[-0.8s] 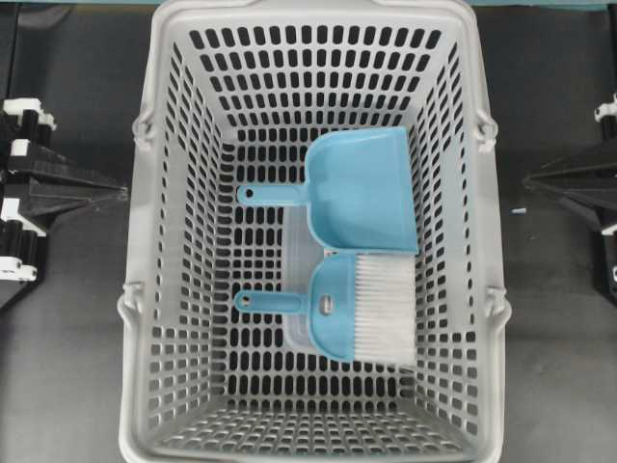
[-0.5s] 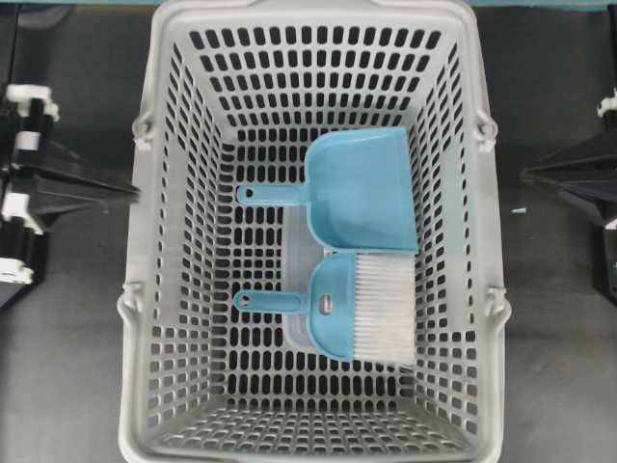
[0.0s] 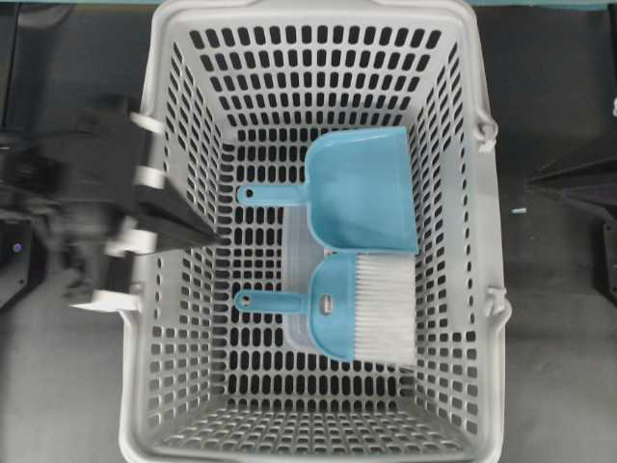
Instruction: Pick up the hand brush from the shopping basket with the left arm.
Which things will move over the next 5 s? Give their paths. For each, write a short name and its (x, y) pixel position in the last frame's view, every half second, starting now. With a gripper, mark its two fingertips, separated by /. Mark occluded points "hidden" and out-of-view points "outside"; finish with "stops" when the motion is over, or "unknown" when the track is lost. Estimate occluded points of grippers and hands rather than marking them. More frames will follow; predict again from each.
blue hand brush: (337, 307) (337, 307) (337, 307) (337, 307) (337, 307) (337, 299) (337, 289) (337, 283) (337, 286) stops
robot's left gripper: (222, 239)/(221, 246) (273, 242)/(265, 315) (279, 269)/(272, 339) (276, 277)/(269, 342) (277, 281)/(270, 341) (278, 304)/(275, 325) (270, 286)/(266, 312) (247, 271)/(243, 299) (250, 273)/(247, 301) stops
robot's right gripper: (543, 199)/(542, 185) (548, 235)/(541, 150) (549, 235)/(542, 152) (558, 237)/(551, 156) (556, 240)/(548, 159) (559, 243)/(550, 163) (565, 242)/(555, 161) stops

